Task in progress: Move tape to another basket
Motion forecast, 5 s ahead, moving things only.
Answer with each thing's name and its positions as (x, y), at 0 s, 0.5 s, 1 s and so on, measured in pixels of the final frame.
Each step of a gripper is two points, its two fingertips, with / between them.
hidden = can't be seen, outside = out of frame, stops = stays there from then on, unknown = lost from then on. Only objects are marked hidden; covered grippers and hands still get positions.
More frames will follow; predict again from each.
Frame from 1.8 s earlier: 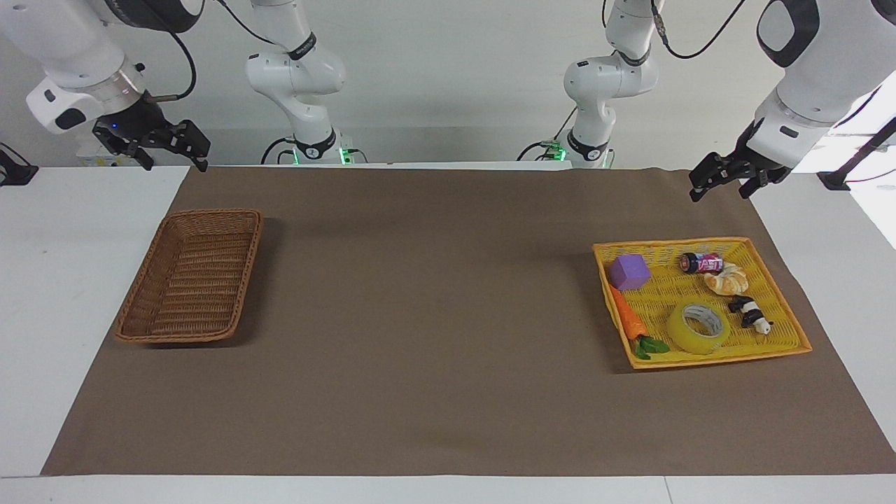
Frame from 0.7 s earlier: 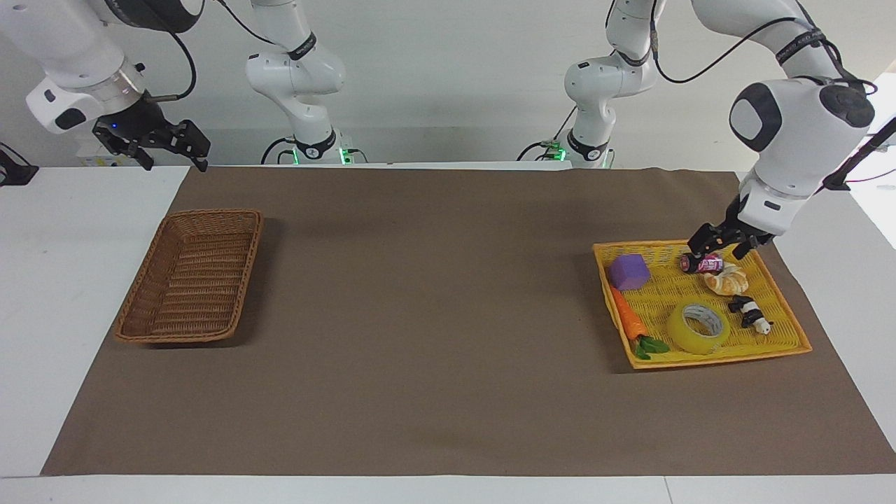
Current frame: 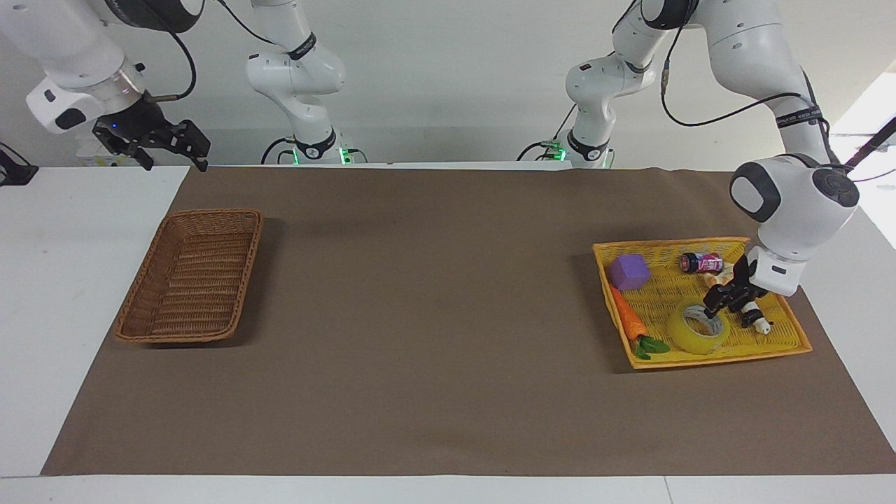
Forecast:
yellow tape roll: (699, 328) (699, 327) (700, 324) (680, 314) (592, 287) (532, 280) (525, 276) (523, 276) (515, 273) stops
robot's left gripper: (712, 314)/(738, 307) (704, 333)/(726, 326) (702, 331)/(712, 328) (710, 316)/(718, 314) (578, 286)/(586, 283) (544, 284)/(552, 282) (537, 281)/(545, 278) (534, 280)/(542, 278) (526, 277)/(534, 275) stops
robot's right gripper: (152, 166)/(202, 168) (152, 166)/(202, 168) (152, 166)/(202, 168) (152, 166)/(202, 168) (152, 166)/(202, 168) (157, 170)/(206, 167) (272, 217)/(298, 195) (409, 259)/(425, 237) (461, 273)/(478, 256) (474, 271)/(493, 253) (483, 270)/(500, 254)

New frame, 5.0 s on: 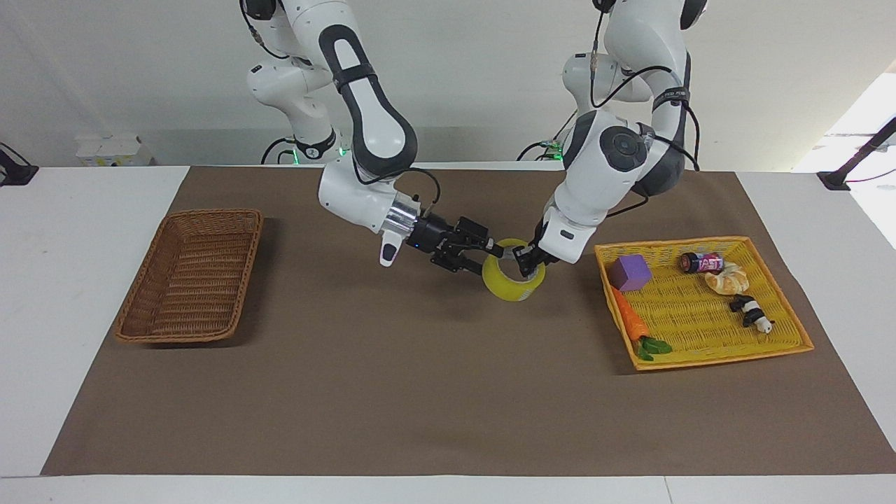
yellow tape roll: (512, 270) (512, 270) (511, 272) (506, 277) (398, 285) (238, 259) (214, 256) (210, 258) (210, 261) (195, 269) (193, 272)
robot's left gripper: (526, 275)/(534, 272) (525, 274)/(533, 272) (522, 274)/(534, 270) (552, 267)/(590, 258) (712, 276)/(746, 268) (705, 272)/(743, 265) (714, 198)/(759, 192) (707, 189)/(754, 184) (700, 184)/(746, 178) (697, 185)/(741, 175) (707, 185)/(749, 173)
robot's right gripper: (482, 270)/(500, 254) (489, 270)/(501, 259) (489, 270)/(501, 260) (483, 275)/(495, 265) (390, 291)/(400, 279) (209, 259)/(217, 248) (187, 257)/(193, 248) (189, 260)/(197, 251) (192, 263)/(200, 254) (130, 255)/(169, 240) (139, 193)/(187, 190)

